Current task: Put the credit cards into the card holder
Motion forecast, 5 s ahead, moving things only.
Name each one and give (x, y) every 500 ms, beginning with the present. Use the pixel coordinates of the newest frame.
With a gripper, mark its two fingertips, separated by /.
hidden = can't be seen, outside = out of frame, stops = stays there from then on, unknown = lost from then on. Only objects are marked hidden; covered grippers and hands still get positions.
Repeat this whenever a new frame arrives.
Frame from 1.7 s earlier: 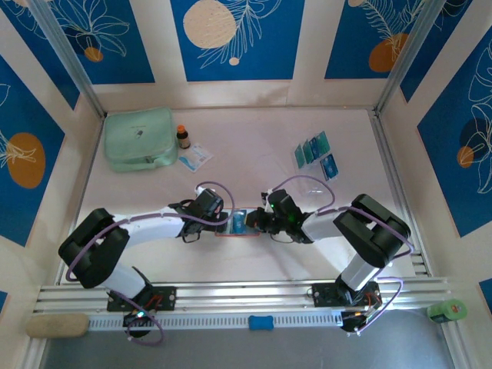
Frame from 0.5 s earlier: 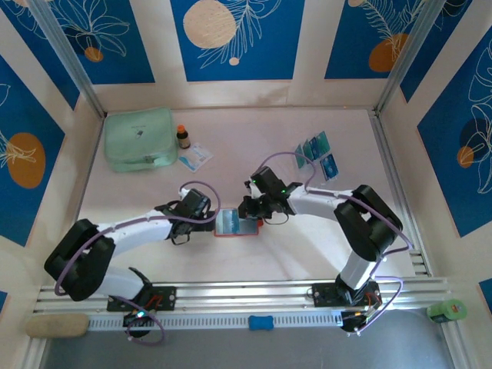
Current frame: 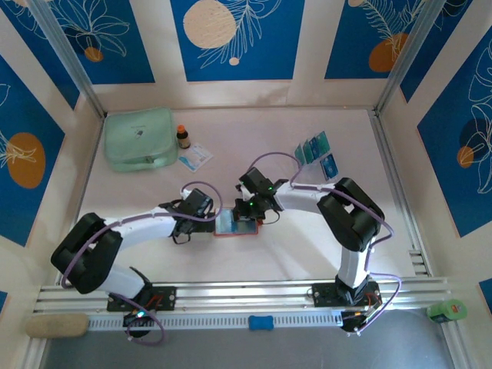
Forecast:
robot's left gripper: (181, 221)/(207, 221) (181, 221)/(207, 222) (177, 219)/(204, 219) (178, 220)/(204, 220) (178, 220)/(205, 220) (178, 219)/(204, 220) (182, 206)/(209, 205) (201, 214)/(227, 215) (203, 216)/(229, 219) stops
robot's right gripper: (236, 219)/(237, 219) (231, 221)/(231, 221) (234, 211)/(235, 211) (235, 215)/(235, 215) (233, 218)/(233, 218) (233, 214)/(233, 214) (254, 205)/(255, 206) (253, 206)/(253, 206) (248, 208)/(248, 208) (246, 212)/(247, 212) (243, 212)/(243, 212)

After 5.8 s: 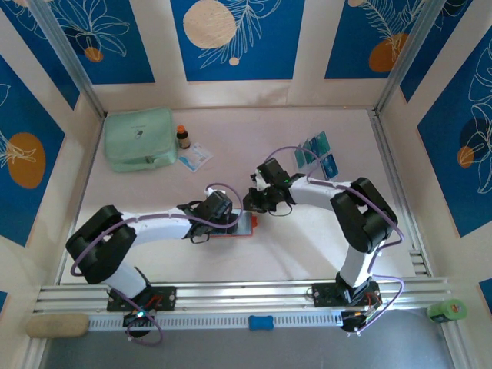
robot's left gripper: (208, 218)/(232, 221) (207, 217)/(233, 220) (206, 215)/(232, 219) (205, 215)/(231, 219) (203, 217)/(227, 222) (204, 218)/(227, 222) (204, 218)/(227, 222) (203, 216)/(228, 220) (194, 208)/(221, 211) (188, 206)/(216, 209) (187, 207)/(215, 209)
robot's right gripper: (245, 208)/(247, 209) (248, 213)/(248, 213) (246, 213)/(246, 213) (240, 215)/(240, 215) (240, 215)/(240, 215) (242, 214)/(245, 215) (240, 216)/(246, 217) (235, 213)/(241, 215) (221, 207)/(230, 209) (209, 209)/(219, 211) (217, 200)/(227, 202)

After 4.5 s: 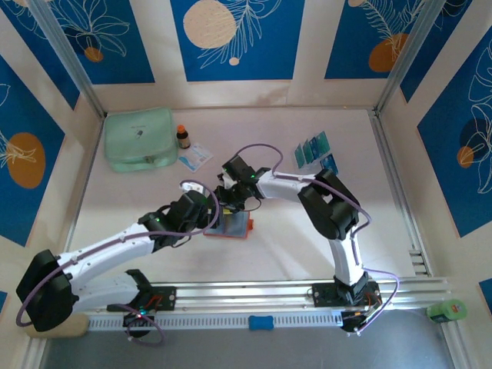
red card holder: (228, 224) (228, 224) (228, 224) (232, 224) (246, 224) stops
green credit card: (300, 156) (300, 156) (300, 156) (300, 156) (300, 156) (300, 156) (300, 156) (300, 156) (299, 156) hidden (278, 184)
robot's left gripper: (188, 206)/(216, 209) (187, 207)/(215, 209) (191, 211)/(218, 214) (193, 210)/(220, 214) (195, 210)/(221, 213) (198, 212)/(224, 215) (200, 213)/(226, 217) (200, 213)/(226, 217) (200, 214)/(226, 217) (201, 212)/(227, 215) (203, 206)/(230, 210)
robot's right gripper: (210, 209)/(219, 211) (217, 200)/(226, 203) (245, 212)/(257, 213) (261, 224)/(262, 224) (273, 216)/(285, 216) (292, 163)/(302, 164) (298, 150)/(305, 149) (301, 154)/(307, 153) (303, 155)/(304, 155) (300, 150)/(301, 150) (286, 158)/(286, 158)

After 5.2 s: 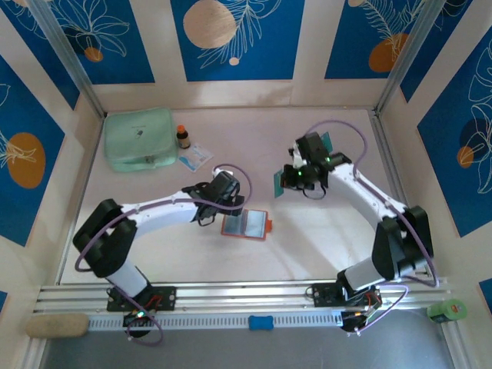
green credit card: (278, 184) (274, 202) (268, 201) (262, 210) (258, 215) (254, 213) (251, 215) (249, 216) stops
robot's left gripper: (209, 196)/(235, 202) (206, 193)/(231, 201) (200, 199)/(225, 207) (202, 194)/(228, 200) (204, 217)/(230, 223) (203, 218)/(229, 224) (200, 220)/(226, 225) stops
robot's right gripper: (284, 183)/(284, 183) (281, 203)/(281, 203) (273, 202)/(274, 203) (266, 209)/(267, 209) (263, 214)/(264, 214) (260, 214)/(260, 214) (257, 215)/(257, 215) stops

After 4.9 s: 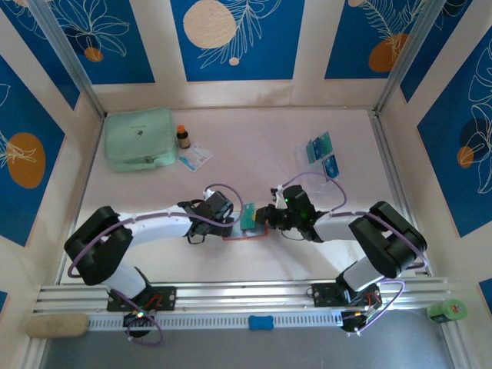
green credit card: (248, 217) (246, 217) (247, 222) (246, 223) (244, 224) (241, 225) (239, 225) (238, 225) stops
robot's left gripper: (199, 220)/(225, 225) (199, 220)/(225, 225) (199, 220)/(225, 225) (199, 220)/(225, 225) (199, 219)/(225, 225) (199, 219)/(225, 225) (191, 218)/(218, 221) (184, 223)/(211, 226) (184, 224)/(211, 227) (188, 221)/(214, 224) (188, 221)/(214, 225)
robot's right gripper: (254, 217)/(254, 217) (253, 217)/(253, 218) (253, 222)/(253, 222) (253, 224)/(253, 224) (253, 225)/(254, 225) (246, 225)/(247, 226) (243, 216)/(249, 216) (244, 219)/(245, 219) (244, 221)/(245, 221) (245, 220)/(245, 220) (238, 222)/(239, 221)

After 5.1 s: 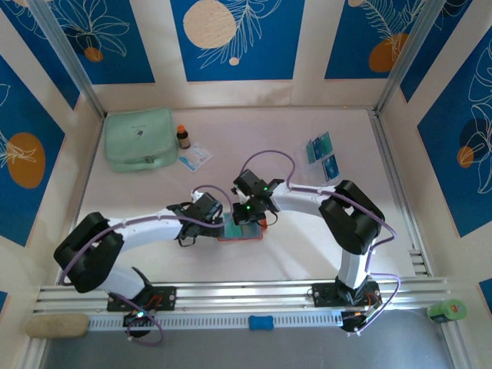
green credit card: (234, 226) (234, 226) (232, 226) (230, 227) (228, 227) (227, 227) stops
robot's right gripper: (238, 221)/(238, 221) (243, 216)/(243, 216) (242, 221)/(243, 221) (238, 225)/(238, 225) (237, 224)/(237, 224) (235, 224)/(235, 224) (237, 224)/(237, 224) (233, 230)/(234, 230) (235, 227)/(235, 227) (235, 229)/(235, 229) (231, 231)/(232, 231)

